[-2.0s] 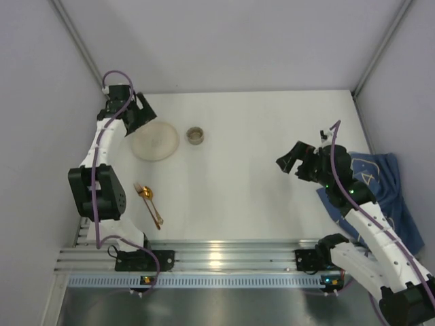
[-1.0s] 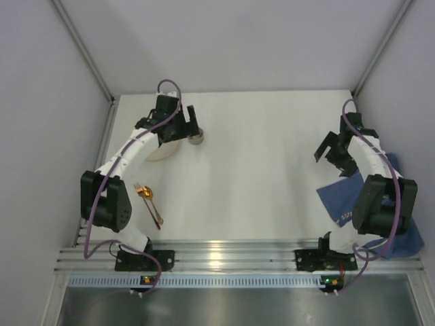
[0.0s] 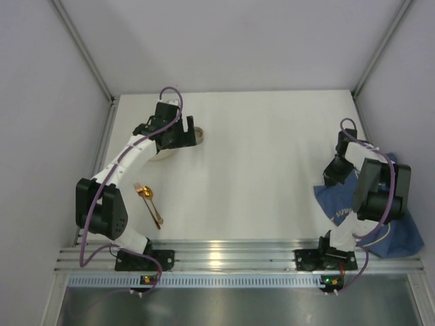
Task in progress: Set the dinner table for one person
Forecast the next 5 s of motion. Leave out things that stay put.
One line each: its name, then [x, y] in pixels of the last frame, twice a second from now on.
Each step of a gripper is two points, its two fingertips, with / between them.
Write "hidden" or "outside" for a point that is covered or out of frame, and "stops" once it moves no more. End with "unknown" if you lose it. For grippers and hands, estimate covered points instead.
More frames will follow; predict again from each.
blue fish-pattern placemat: [372, 200] [331, 185] [298, 177] [284, 174] [281, 177] [271, 184] [267, 186] stops
small beige cup: [195, 136] [195, 136] hidden [195, 136] [195, 136] [195, 136] [195, 136] [195, 135] [196, 134] [212, 130] [224, 132]
robot's left gripper: [174, 145]/[195, 142] [170, 142]/[192, 139] [196, 142]/[217, 142] [213, 163]/[230, 164] [219, 171]/[219, 171] [188, 191]/[208, 190] [172, 149]/[189, 144] [182, 139]/[195, 136] [189, 136]/[189, 135] [206, 132]/[206, 132] [217, 134]/[218, 134]
robot's right gripper: [326, 186]/[327, 186] [239, 179]/[261, 177] [256, 180]/[282, 179] [277, 176]/[303, 179] [281, 177]/[306, 179] [280, 178]/[305, 180] [276, 174]/[300, 177] [275, 174]/[300, 178] [268, 166]/[292, 170] [228, 130]/[249, 132] [229, 135]/[245, 137]

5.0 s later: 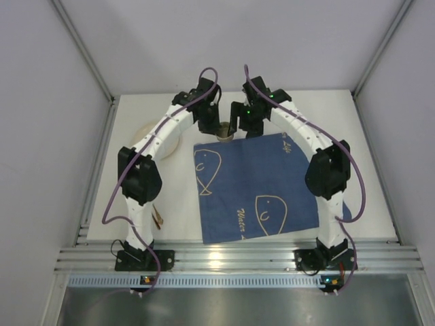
blue fish-pattern placemat: [267, 186] [267, 186] [267, 186] [267, 186] [267, 186] [262, 184] [250, 179] [241, 175] stops
small beige cup: [225, 132] [234, 144] [273, 143] [301, 144] [304, 144] [300, 143] [290, 142] [284, 141] stops
cream plate: [155, 141] [155, 141] [155, 141] [155, 141] [155, 141] [155, 141] [154, 141] [142, 142] [139, 142] stops
robot's left gripper: [218, 134]/[218, 134] [213, 144]/[231, 143] [169, 149]/[192, 143] [178, 155]/[199, 150] [187, 154]/[206, 150] [196, 154]/[198, 154] [188, 145]/[188, 145] [173, 138]/[190, 134] [152, 132]/[172, 124] [151, 151]/[171, 143] [150, 149]/[169, 141]
robot's right gripper: [229, 135]/[245, 137] [241, 146]/[242, 146] [296, 143]/[297, 143] [309, 149]/[309, 149] [302, 144]/[322, 151] [310, 133]/[332, 143] [307, 143]/[329, 152] [306, 144]/[327, 153] [311, 153]/[317, 155] [302, 177]/[302, 177] [304, 183]/[304, 184]

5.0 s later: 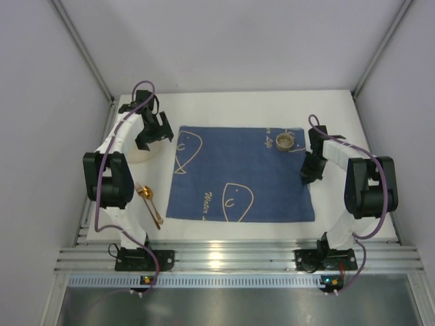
cream plate: [139, 143] [139, 143] [139, 143] [139, 143] [147, 137] [177, 135] [224, 136] [244, 158] [243, 173] stops
robot's left gripper: [150, 149]/[169, 141] [140, 150]/[159, 139] [131, 168]/[146, 153] [134, 166]/[145, 149] [142, 153]/[142, 153] [145, 143]/[145, 143] [201, 133]/[201, 133] [222, 161]/[222, 161] [215, 175]/[224, 175] [196, 141]/[214, 137] [184, 142]/[200, 136]
robot's right gripper: [304, 183]/[304, 184] [295, 163]/[313, 171] [298, 170]/[317, 177] [298, 170]/[316, 177] [298, 170]/[316, 177] [298, 170]/[316, 177] [299, 167]/[318, 175] [300, 174]/[319, 182] [301, 177]/[320, 184] stops

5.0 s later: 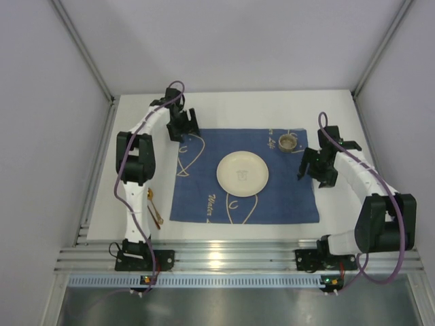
small beige cup: [287, 143] [283, 142] [279, 141] [278, 141] [278, 141] [278, 141] [278, 141] [278, 141] [278, 141] [278, 141] hidden
gold spoon: [152, 203] [152, 203] [152, 203] [152, 203] [152, 203] [152, 203] [152, 203] [152, 203] [152, 198] [155, 178] [204, 152]
robot's left gripper: [184, 141]/[200, 136] [178, 142]/[194, 136] [175, 142]/[190, 136] [152, 139]/[172, 130] [151, 190]/[160, 185] [149, 196]/[156, 191] [148, 207]/[155, 202] [151, 208]/[155, 205] [154, 205]/[154, 205] [153, 179]/[153, 179] [198, 149]/[198, 149]
robot's right gripper: [300, 179]/[319, 186] [298, 175]/[317, 182] [298, 176]/[316, 182] [296, 175]/[315, 182] [294, 177]/[313, 184] [294, 177]/[312, 184] [294, 177]/[312, 184] [294, 177]/[312, 184] [294, 178]/[312, 185] [293, 177]/[312, 184] [260, 159]/[274, 165]

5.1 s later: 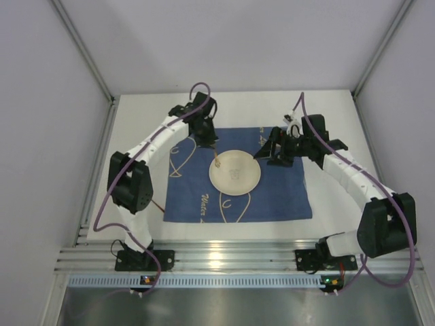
gold spoon: [213, 147] [245, 137] [249, 141] [256, 143] [271, 150] [275, 169] [280, 179] [284, 176] [280, 169] [273, 176] [273, 176]
robot's left gripper: [214, 147]/[214, 147] [245, 140]/[245, 140] [249, 145]/[249, 145] [250, 146]/[250, 146] [225, 146]/[243, 141] [159, 163]/[178, 150] [149, 175]/[167, 162] [148, 180]/[165, 166] [148, 181]/[165, 167] [147, 184]/[163, 170] [143, 205]/[156, 191]
robot's right gripper: [254, 157]/[266, 162] [243, 153]/[251, 157] [247, 155]/[249, 156] [249, 157]/[249, 157] [271, 163]/[271, 163] [276, 181]/[276, 181] [280, 191]/[280, 191] [285, 191]/[285, 192] [277, 181]/[278, 182] [276, 189]/[281, 190] [280, 184]/[286, 185]

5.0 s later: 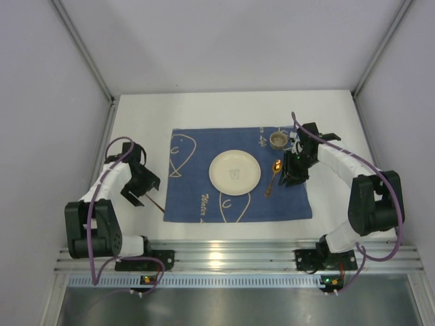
copper fork: [146, 195] [146, 195] [147, 193] [145, 191] [141, 164] [182, 168] [189, 170] stops
robot's left gripper: [143, 204]/[156, 190] [142, 210]/[154, 197] [153, 198]/[153, 198] [145, 193]/[145, 193] [135, 160]/[135, 160] [185, 169]/[185, 169] [176, 166]/[198, 165] [146, 161]/[169, 161] [145, 163]/[167, 162] [144, 160]/[165, 159] [144, 160]/[165, 158]
robot's right gripper: [280, 184]/[286, 185] [281, 184]/[285, 185] [281, 184]/[285, 185] [280, 183]/[284, 184] [271, 177]/[293, 182] [273, 177]/[295, 182] [275, 180]/[296, 185] [282, 154]/[305, 155] [293, 168]/[316, 168] [290, 175]/[314, 171] [298, 160]/[321, 157]

